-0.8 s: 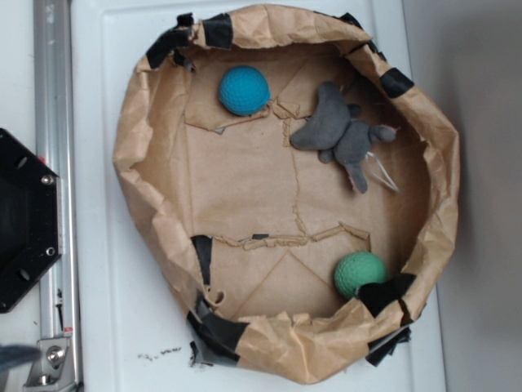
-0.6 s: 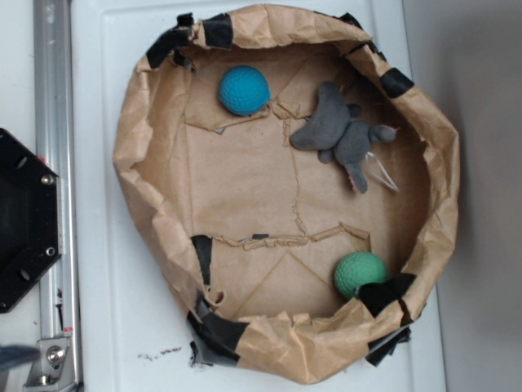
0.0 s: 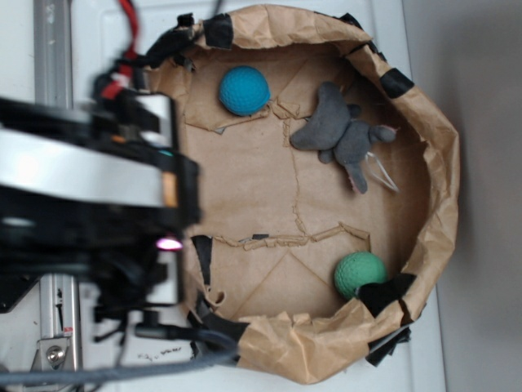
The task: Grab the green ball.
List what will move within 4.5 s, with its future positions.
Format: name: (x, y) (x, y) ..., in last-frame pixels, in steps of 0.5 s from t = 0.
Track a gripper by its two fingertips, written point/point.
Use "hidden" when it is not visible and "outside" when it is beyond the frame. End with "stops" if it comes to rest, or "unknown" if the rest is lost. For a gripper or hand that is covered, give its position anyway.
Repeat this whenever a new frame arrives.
black robot gripper: (163, 122)/(166, 276) (273, 133)/(260, 260) (305, 127)/(281, 243) (312, 109)/(288, 218) (326, 120)/(298, 221) (348, 174)/(314, 266) (371, 229)/(330, 312) (345, 204)/(309, 277) (319, 180)/(288, 242) (292, 156)/(267, 207)

